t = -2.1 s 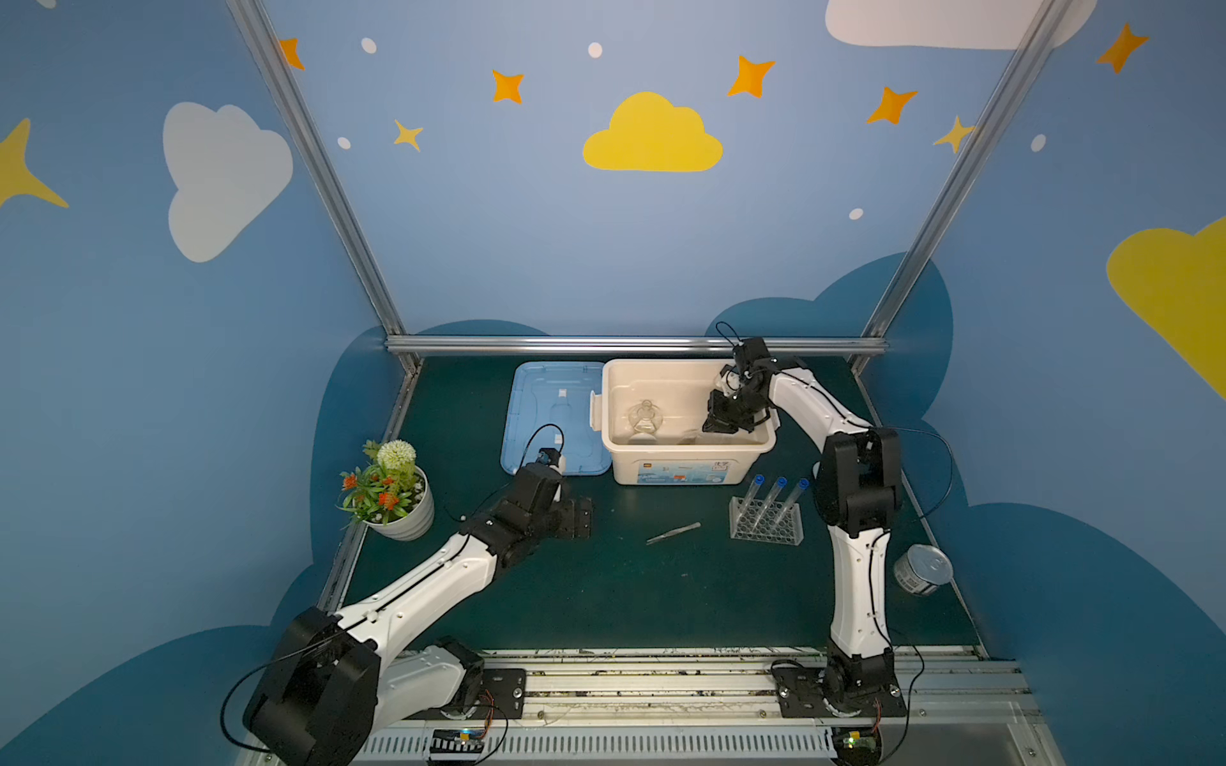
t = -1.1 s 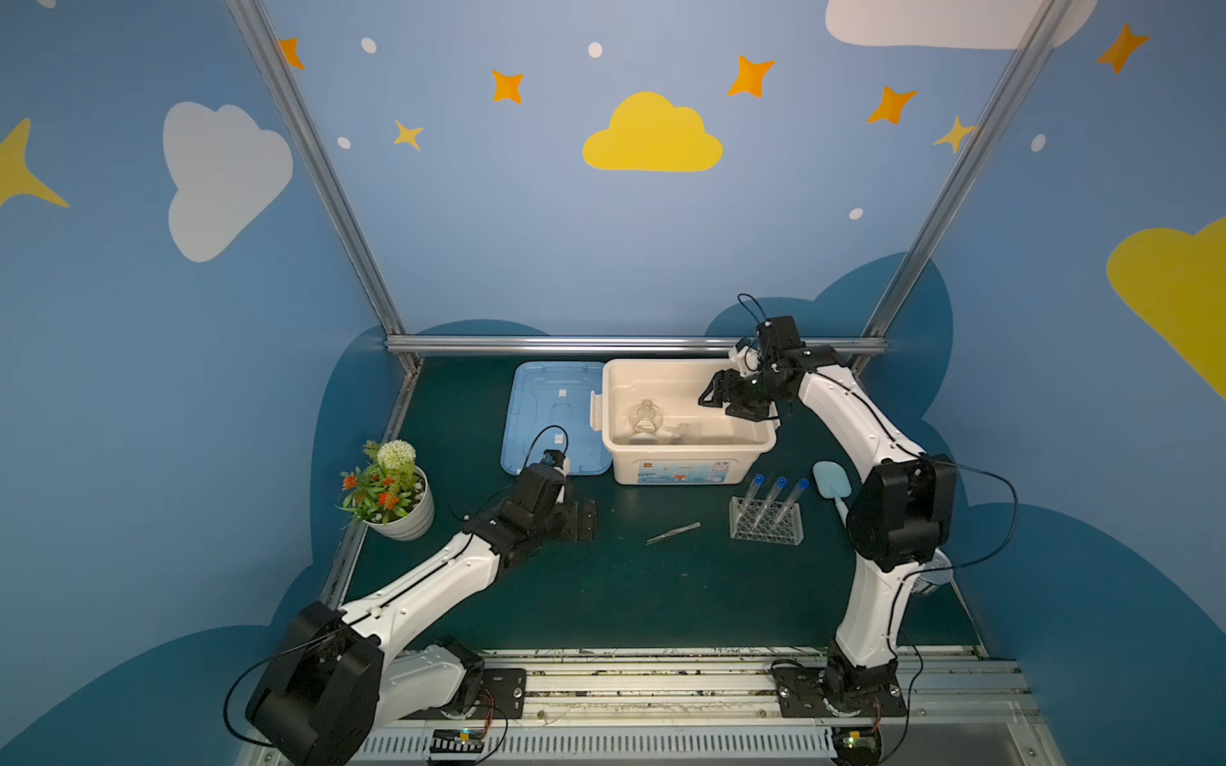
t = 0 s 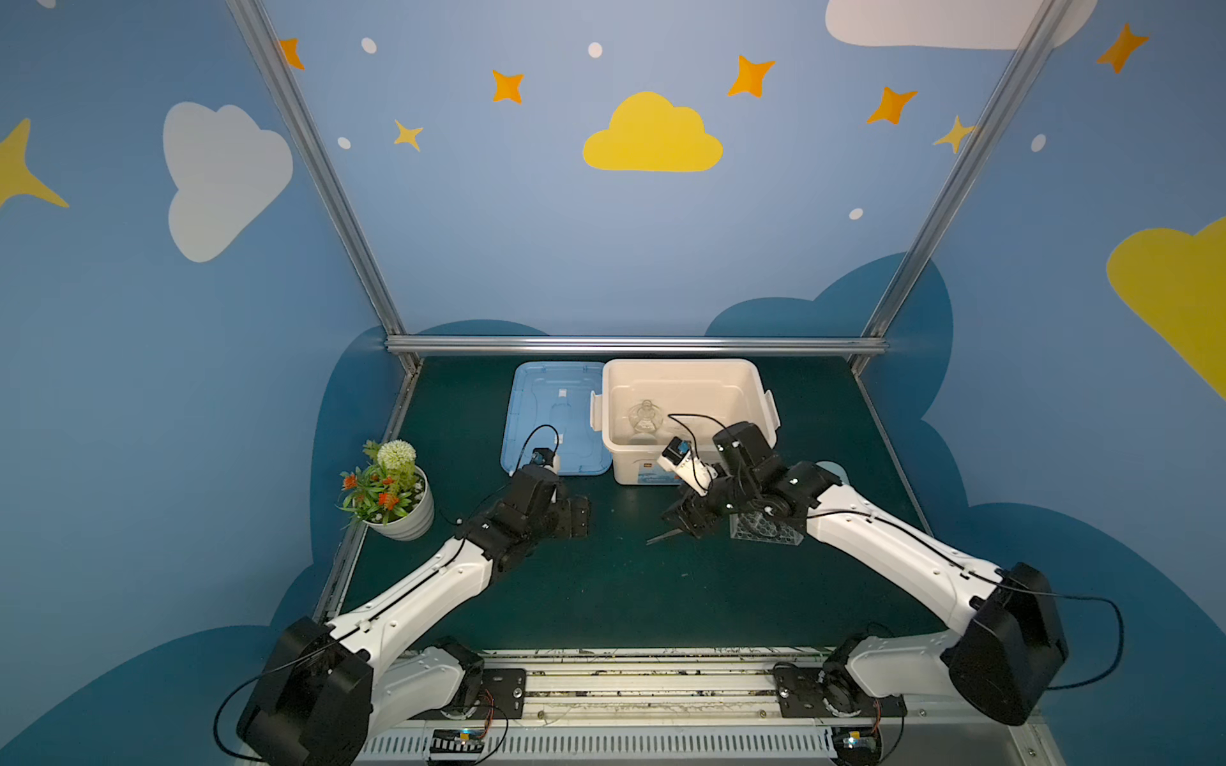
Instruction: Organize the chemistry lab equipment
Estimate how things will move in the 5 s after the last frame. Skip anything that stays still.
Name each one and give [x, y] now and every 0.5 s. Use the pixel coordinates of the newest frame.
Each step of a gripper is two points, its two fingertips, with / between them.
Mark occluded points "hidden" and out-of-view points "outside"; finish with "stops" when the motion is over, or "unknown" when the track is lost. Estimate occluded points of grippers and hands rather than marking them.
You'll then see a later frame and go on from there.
metal tweezers: [672, 532] [672, 532] [672, 532] [672, 532] [672, 532] [667, 518] [673, 448] [707, 402] [699, 425] stops
robot's right gripper: [663, 519]/[679, 493] [673, 551]/[682, 524] [673, 548]/[679, 524] [671, 543]/[674, 529] [670, 541]/[671, 538] [657, 525]/[657, 523] [676, 436]/[677, 434] [710, 410]/[712, 409] [707, 432]/[708, 430] stops

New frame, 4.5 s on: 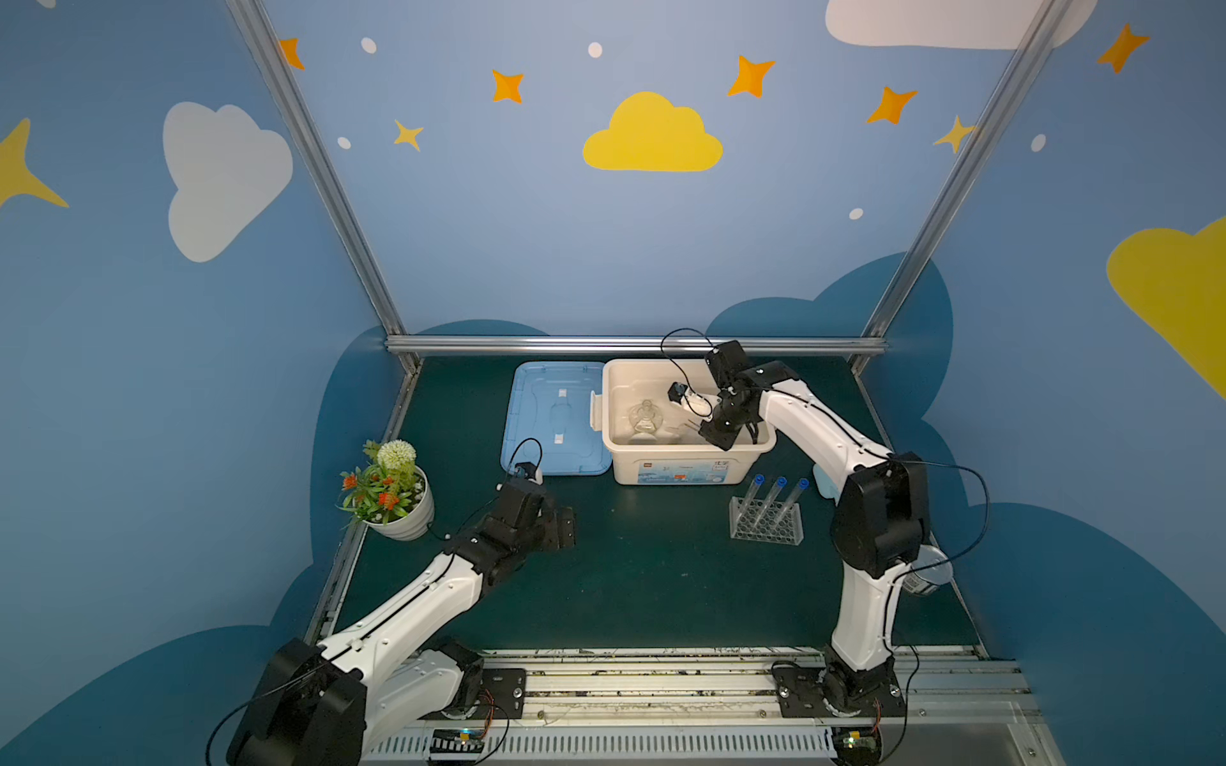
robot's left gripper: [529, 522]/[574, 519] [529, 524]/[574, 521] [529, 527]/[574, 523] [531, 521]/[576, 518] [519, 507]/[564, 497] [511, 503]/[550, 482] [526, 496]/[557, 472] [485, 481]/[518, 455] [490, 461]/[511, 449] [489, 448]/[510, 439] [492, 444]/[508, 438]
robot's right gripper: [710, 436]/[711, 434] [714, 433]/[715, 431] [715, 442]/[715, 441] [713, 451]/[714, 449] [709, 455]/[716, 444] [710, 439]/[722, 424] [724, 429]/[744, 416] [732, 423]/[762, 413] [749, 423]/[781, 415] [755, 424]/[787, 417] [760, 424]/[792, 417]

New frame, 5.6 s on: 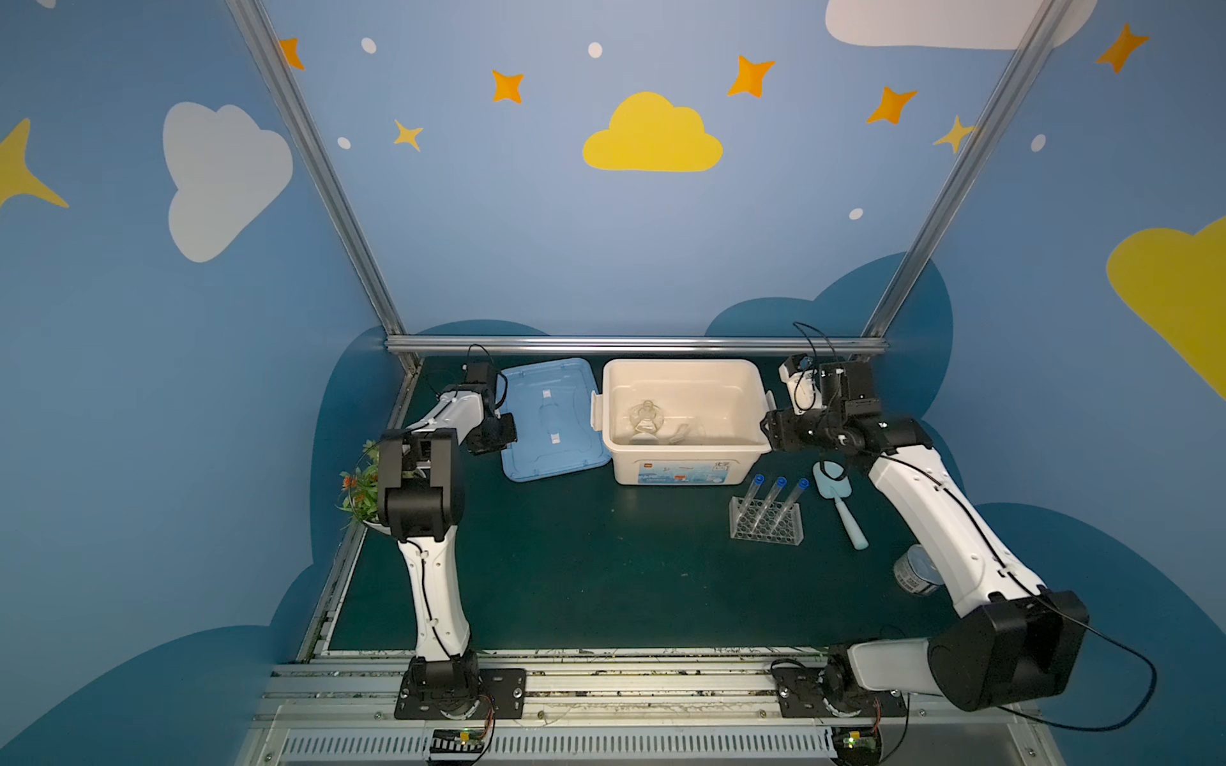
blue plastic lid: [552, 419] [534, 414] [520, 381] [519, 362] [551, 346] [588, 344] [617, 350] [630, 352] [645, 350] [661, 343] [678, 336]
robot's left gripper: [501, 448]/[501, 448] [484, 436]/[484, 436] [459, 401]/[459, 401] [460, 389]/[460, 389] [476, 370]/[476, 370] [520, 370]/[520, 370] [545, 373]/[546, 373] [564, 379]/[565, 379] [555, 380]/[583, 374] [541, 382]/[585, 373] [542, 391]/[585, 382]
robot's right gripper: [763, 425]/[795, 419] [740, 421]/[771, 417] [719, 396]/[742, 397] [703, 391]/[723, 393] [686, 384]/[700, 387] [677, 374]/[686, 378] [668, 373]/[674, 380] [669, 374]/[671, 376] [689, 377]/[691, 378] [741, 346]/[746, 344] [746, 358]/[752, 354]

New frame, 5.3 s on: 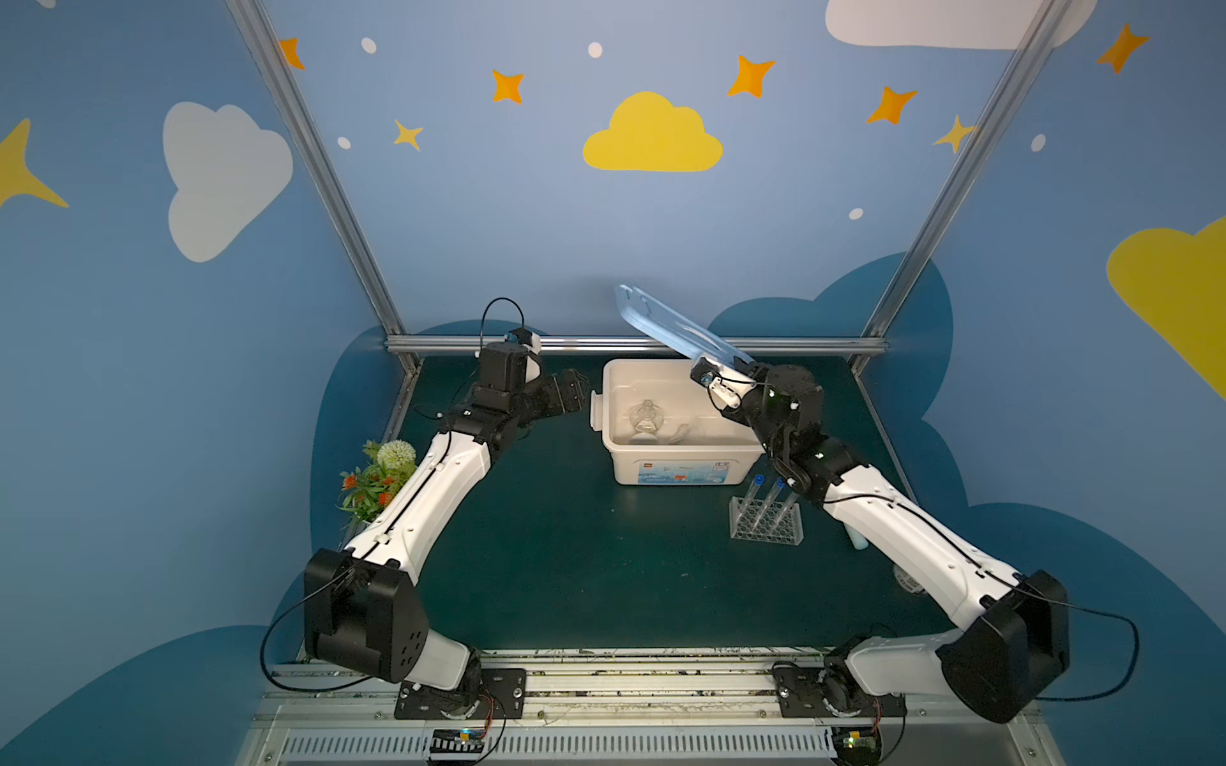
blue plastic lid: [688, 331] [684, 336] [683, 362] [682, 387] [678, 395] stops
robot's left gripper: [543, 392]/[586, 382] [543, 398]/[584, 387] [547, 399]/[586, 386] [564, 395]/[598, 381] [577, 398]/[604, 385] [585, 409]/[604, 398] [588, 411]/[605, 403] [587, 416]/[603, 409] stops
robot's right gripper: [733, 365]/[737, 359] [724, 372]/[727, 366] [722, 395]/[725, 390] [709, 411]/[711, 406] [700, 419]/[702, 412] [690, 446]/[691, 432] [691, 454]/[693, 432] [694, 460]/[702, 432] [740, 391]/[771, 373] [752, 379]/[781, 378] [745, 360]/[763, 367]

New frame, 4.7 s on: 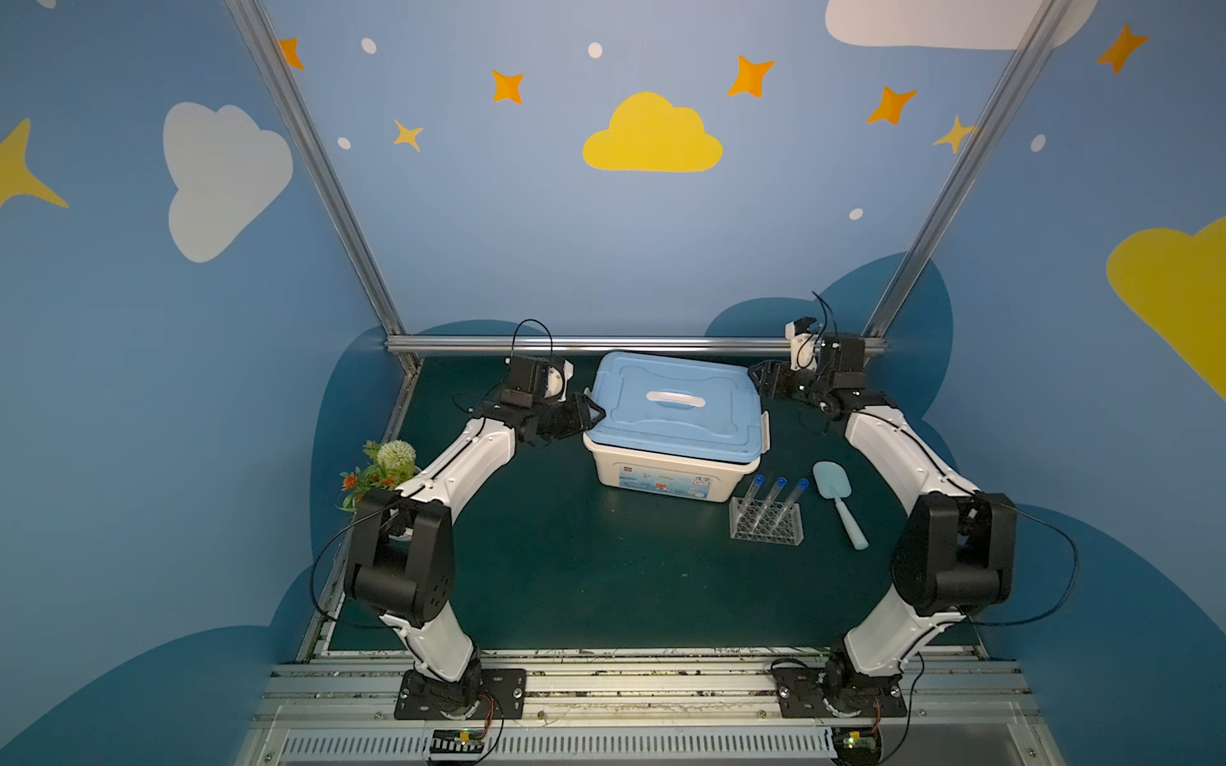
robot's right gripper: [750, 371]/[777, 373] [740, 353]/[753, 361] [735, 356]/[745, 364] [735, 358]/[745, 365] [735, 362]/[745, 369] [737, 364]/[750, 371] [737, 359]/[751, 367] [736, 365]/[748, 371] [739, 368]/[749, 374] [738, 370]/[752, 377] [748, 380]/[768, 388]

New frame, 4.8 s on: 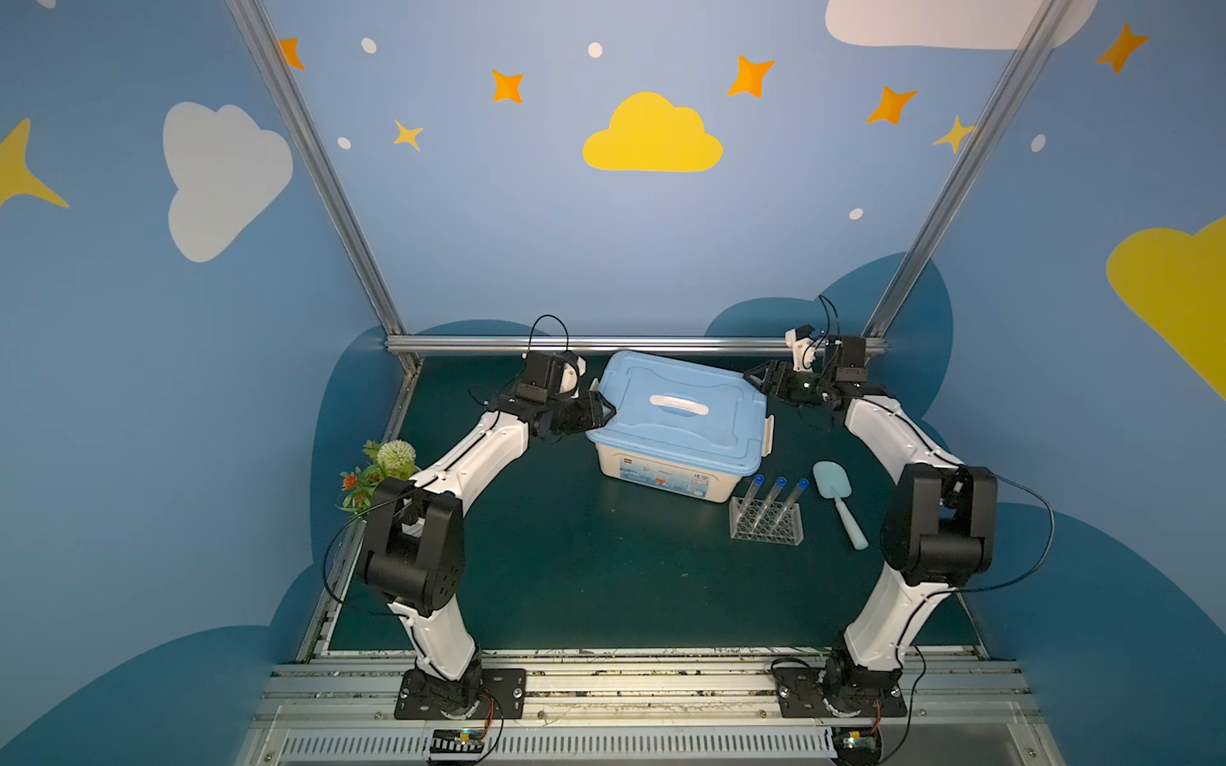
robot's left gripper: [595, 417]/[615, 412] [576, 412]/[606, 405] [573, 393]/[601, 388] [590, 390]/[605, 387] [584, 394]/[599, 391] [580, 403]/[601, 399] [564, 401]/[593, 394] [572, 402]/[598, 394] stops
robot's right gripper: [744, 375]/[761, 383] [756, 390]/[778, 400] [756, 411]/[770, 417] [751, 403]/[756, 407] [742, 385]/[747, 389] [730, 381]/[745, 390] [749, 381]/[770, 396] [751, 391]/[768, 410] [744, 394]/[756, 413] stops

